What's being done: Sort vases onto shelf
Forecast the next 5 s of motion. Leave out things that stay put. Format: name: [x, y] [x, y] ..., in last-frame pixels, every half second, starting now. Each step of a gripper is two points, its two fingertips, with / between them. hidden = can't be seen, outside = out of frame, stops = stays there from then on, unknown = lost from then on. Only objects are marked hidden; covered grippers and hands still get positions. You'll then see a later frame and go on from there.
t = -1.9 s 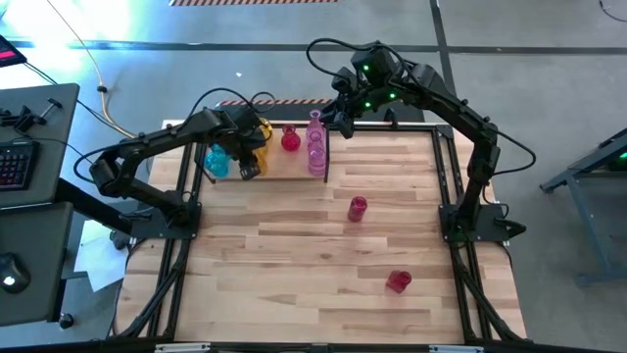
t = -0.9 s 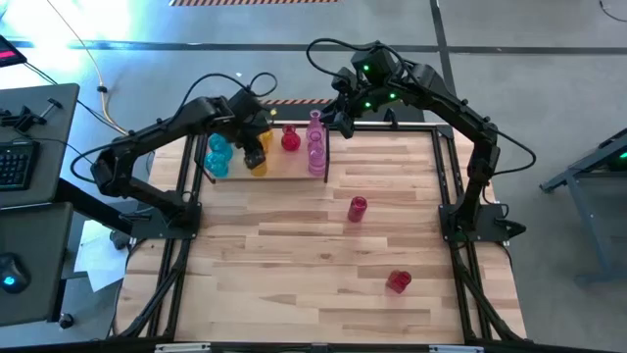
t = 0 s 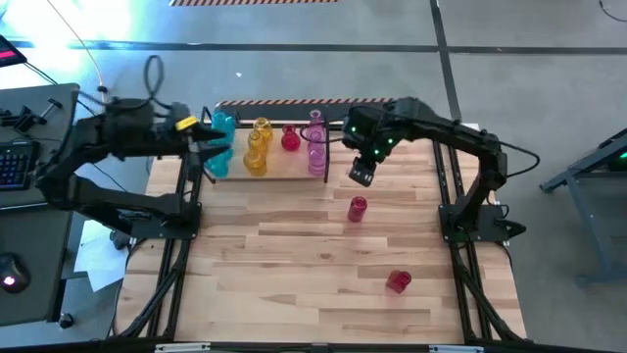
cylindrical red glass vase: [358, 209] [358, 209] [358, 209] [358, 209] [358, 209] [358, 209] [358, 208] [358, 208] [336, 200] [301, 187] [287, 175]
robot's left gripper: [227, 135]/[230, 147] [205, 142]/[208, 153] stops
robot's right gripper: [356, 171]/[360, 163] [363, 183]/[368, 178] [358, 197]/[363, 192] [355, 206]/[360, 201] [356, 203]/[361, 198] [356, 203]/[361, 198] [356, 204]/[362, 199] [356, 206]/[359, 203] [352, 206]/[352, 205] [310, 186]/[311, 186] [295, 164]/[295, 164]

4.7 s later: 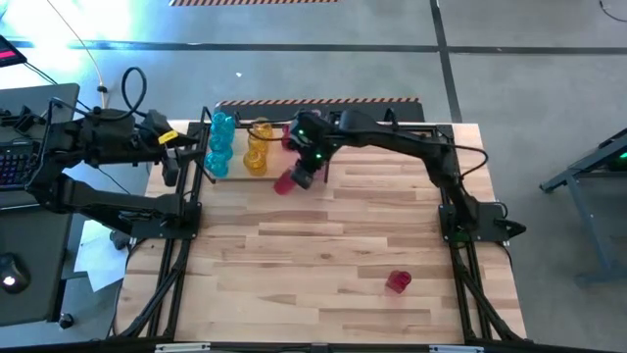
cylindrical red glass vase: [287, 181] [287, 171] [287, 162] [288, 161] [290, 161] [291, 161] [295, 157] [299, 153] stops
robot's left gripper: [200, 141]/[205, 152] [210, 147]/[214, 158] [263, 157]/[266, 168] [281, 160]/[284, 168] [286, 163]/[286, 163] [287, 163]/[287, 163] [292, 164]/[292, 164] [292, 165]/[292, 165] [291, 162]/[291, 162] [275, 129]/[275, 129] [288, 119]/[288, 119]
robot's right gripper: [296, 176]/[296, 176] [293, 156]/[293, 156] [297, 156]/[297, 156] [300, 154]/[300, 154] [300, 153]/[300, 153] [297, 157]/[297, 157] [296, 158]/[296, 158] [294, 155]/[294, 155] [296, 149]/[296, 149] [304, 132]/[304, 132] [306, 135]/[306, 135]

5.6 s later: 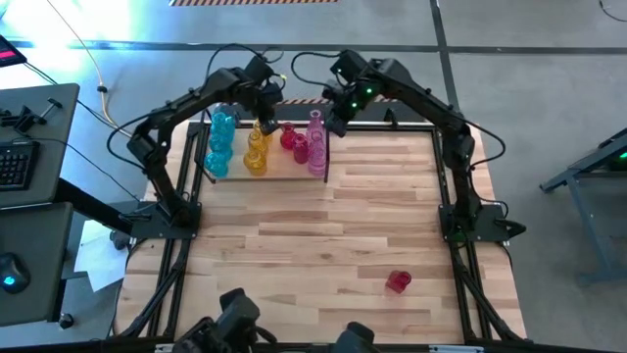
robot's left gripper: [275, 118]/[275, 118] [277, 124]/[277, 124] [275, 126]/[275, 126] [277, 134]/[277, 134] [281, 131]/[281, 131] [286, 131]/[286, 131] [291, 131]/[291, 131] [288, 130]/[288, 130] [281, 122]/[281, 122] [262, 114]/[262, 114] [214, 135]/[214, 135]
robot's right gripper: [326, 126]/[326, 126] [330, 118]/[330, 118] [330, 118]/[330, 118] [330, 119]/[330, 118] [330, 119]/[331, 119] [330, 119]/[331, 119] [330, 120]/[330, 120] [329, 123]/[329, 123] [334, 127]/[334, 126] [363, 132]/[363, 132] [395, 188]/[395, 188]

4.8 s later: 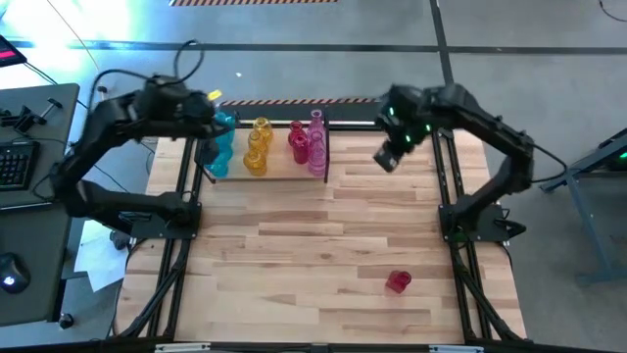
square red glass vase: [399, 281] [399, 281] [399, 281] hidden hidden hidden [372, 275] [324, 228] [287, 187] [290, 171] [292, 169]
robot's left gripper: [232, 128]/[232, 128] [197, 141]/[197, 141] [187, 146]/[187, 146] [185, 148]/[185, 148] [184, 150]/[184, 150] [183, 150]/[183, 150] [184, 149]/[184, 149] [188, 149]/[188, 149] [221, 164]/[221, 164] [269, 176]/[269, 176] [288, 181]/[288, 181]
robot's right gripper: [382, 156]/[382, 156] [400, 232]/[400, 232] [405, 259]/[405, 259] [404, 276]/[412, 270] [401, 282]/[414, 274] [397, 285]/[407, 278] [377, 269]/[379, 268] [329, 216]/[329, 215] [295, 178]/[295, 178] [299, 164]/[299, 164] [301, 161]/[301, 160]

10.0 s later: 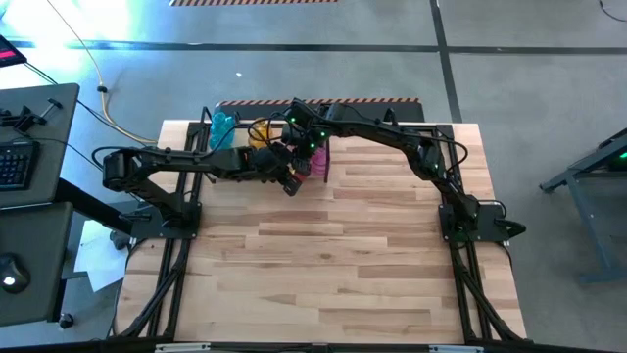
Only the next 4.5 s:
robot's left gripper: [294, 173]/[294, 173] [296, 168]/[296, 168] [288, 163]/[288, 163] [274, 148]/[274, 148] [222, 143]/[222, 143] [196, 146]/[196, 146] [199, 153]/[199, 153] stops
robot's right gripper: [290, 161]/[290, 158] [291, 151]/[292, 147] [294, 146]/[295, 142] [295, 159]/[295, 159] [281, 173]/[281, 173] [282, 196]/[282, 196] [290, 193]/[290, 193] [292, 180]/[292, 180] stops

